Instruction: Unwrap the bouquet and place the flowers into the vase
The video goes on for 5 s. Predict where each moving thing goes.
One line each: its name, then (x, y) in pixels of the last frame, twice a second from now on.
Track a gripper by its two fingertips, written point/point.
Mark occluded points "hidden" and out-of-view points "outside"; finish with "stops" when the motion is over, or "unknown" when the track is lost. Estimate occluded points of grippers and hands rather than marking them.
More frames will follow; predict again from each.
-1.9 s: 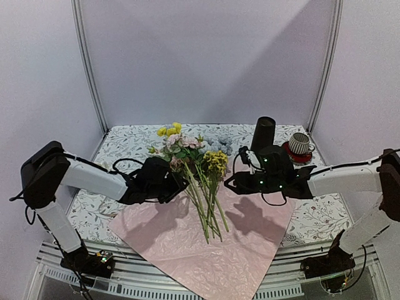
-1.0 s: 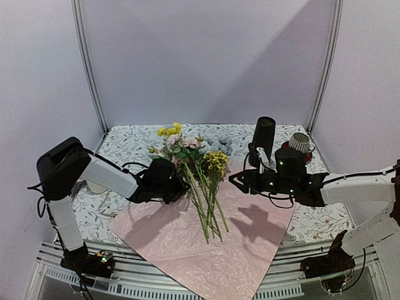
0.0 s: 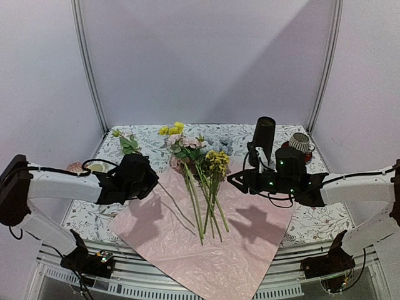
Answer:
white rose stem: (149, 171) (140, 137) (161, 125) (193, 119) (197, 119) (203, 116) (237, 99) (270, 82) (286, 59) (290, 55) (287, 68)
robot's left gripper: (155, 177)/(155, 177) (148, 159)/(148, 159) (167, 167)/(167, 168) (194, 169)/(194, 169) (197, 170)/(198, 170) (199, 171)/(199, 172) (186, 155)/(193, 175) (165, 158)/(178, 175) (160, 158)/(175, 172) (156, 157)/(172, 170) (155, 157)/(172, 169)
robot's right gripper: (228, 178)/(235, 177) (227, 178)/(234, 176) (205, 166)/(211, 159) (194, 171)/(196, 160) (191, 169)/(193, 161) (192, 162)/(192, 160) (213, 144)/(214, 143) (265, 114)/(266, 114) (277, 71)/(279, 71) (287, 62)/(289, 62) (284, 70)/(286, 70)

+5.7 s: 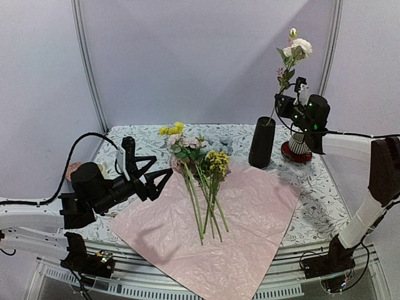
white rose stem: (283, 86) (285, 101) stops
robot's left gripper: (156, 158)/(172, 170) (157, 157)/(173, 169) (158, 160)/(175, 171) (170, 171)/(187, 178) (184, 177)/(199, 178) (191, 191)/(201, 188) (199, 191)/(209, 187) (202, 192)/(209, 188) (204, 188)/(206, 187) (196, 171)/(198, 170) (193, 172)/(195, 171)
robot's right gripper: (276, 95)/(279, 96) (269, 106)/(284, 110) (272, 111)/(288, 116) (272, 122)/(285, 125) (246, 153)/(253, 152) (244, 179)/(251, 178) (246, 173)/(253, 171) stops

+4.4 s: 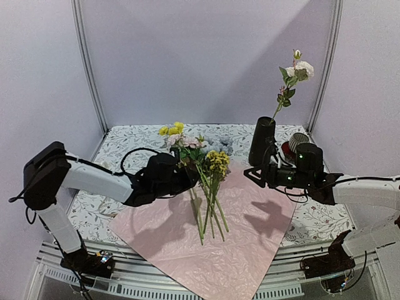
pink rose stem with bud: (196, 178) (196, 178) (196, 178) (196, 178) (196, 178) (195, 177) (180, 150) (168, 137) (164, 124) (167, 120) (183, 126)
robot's left gripper: (198, 176)/(199, 175) (193, 170)/(194, 169) (198, 183)/(205, 180) (200, 189)/(208, 185) (203, 190)/(208, 188) (206, 186)/(206, 186) (191, 163)/(191, 162) (177, 163)/(177, 163) (174, 162)/(174, 162) (177, 162)/(177, 162) (189, 171)/(189, 171)
robot's right gripper: (244, 173)/(252, 171) (244, 173)/(251, 171) (244, 173)/(251, 171) (244, 173)/(251, 172) (243, 174)/(251, 172) (243, 174)/(250, 173) (243, 174)/(250, 173) (240, 174)/(245, 172) (228, 176)/(231, 169) (229, 165)/(233, 155) (214, 169)/(214, 157)

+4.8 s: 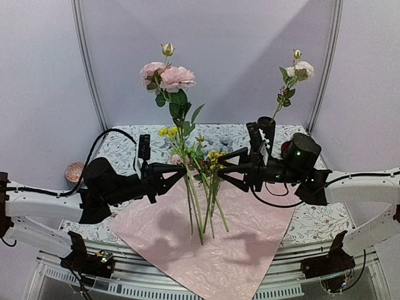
pink rose stem with bud: (178, 126) (192, 126) (195, 125) (198, 123) (209, 117) (234, 102) (256, 80) (279, 59) (284, 58) (276, 75) (270, 94)
robot's left gripper: (186, 169)/(186, 169) (197, 171)/(197, 171) (200, 172)/(200, 172) (201, 171)/(202, 174) (192, 162)/(202, 179) (175, 157)/(187, 175) stops
robot's right gripper: (218, 173)/(218, 160) (203, 164)/(202, 156) (198, 166)/(197, 161) (197, 162)/(197, 162) (205, 150)/(206, 150) (235, 135)/(236, 134) (274, 112)/(275, 112) (281, 69)/(282, 69) (279, 65)/(280, 65) (272, 82)/(273, 82) (265, 107)/(267, 106)

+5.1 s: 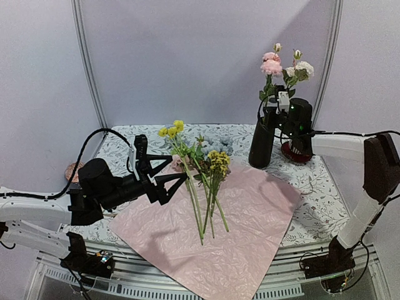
yellow poppy stem: (186, 176) (186, 176) (186, 176) (186, 176) (186, 176) (186, 176) (186, 176) (186, 176) (186, 176) (187, 172) (178, 153)
robot's left gripper: (172, 158)/(187, 175) (172, 158)/(187, 175) (171, 159)/(186, 175) (171, 160)/(186, 175) (177, 168)/(195, 179) (170, 176)/(188, 177) (180, 188)/(192, 186) (190, 190)/(197, 188) (191, 193)/(199, 190) (195, 192)/(196, 191) (187, 174)/(187, 174)
robot's right gripper: (264, 108)/(268, 108) (262, 112)/(271, 112) (263, 110)/(277, 110) (270, 110)/(284, 111) (259, 135)/(268, 133) (231, 167)/(239, 165) (218, 180)/(226, 179) (219, 176)/(227, 175) (219, 176)/(228, 175) (219, 176)/(228, 175) (220, 172)/(228, 171)

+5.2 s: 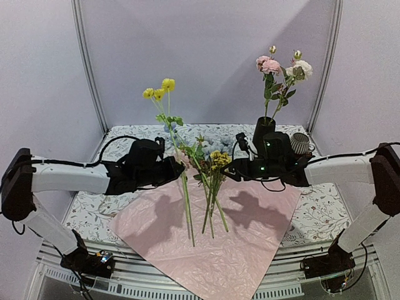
yellow poppy stem: (173, 144) (179, 128) (185, 112) (195, 109) (195, 107) (215, 93) (242, 75) (269, 58) (276, 44) (276, 39) (274, 46)
robot's left gripper: (182, 169)/(182, 169) (180, 169)/(180, 169) (195, 169)/(195, 170) (201, 173)/(202, 173) (202, 175)/(202, 175) (189, 164)/(201, 176) (169, 160)/(187, 170) (171, 164)/(190, 175) (174, 166)/(193, 177) stops
robot's right gripper: (220, 171)/(229, 170) (219, 159)/(223, 156) (201, 146)/(203, 140) (196, 140)/(197, 136) (195, 140)/(196, 140) (208, 137)/(209, 137) (259, 105)/(260, 105) (273, 81)/(274, 80) (272, 63)/(273, 63) (275, 57)/(276, 57) (271, 71)/(272, 71)

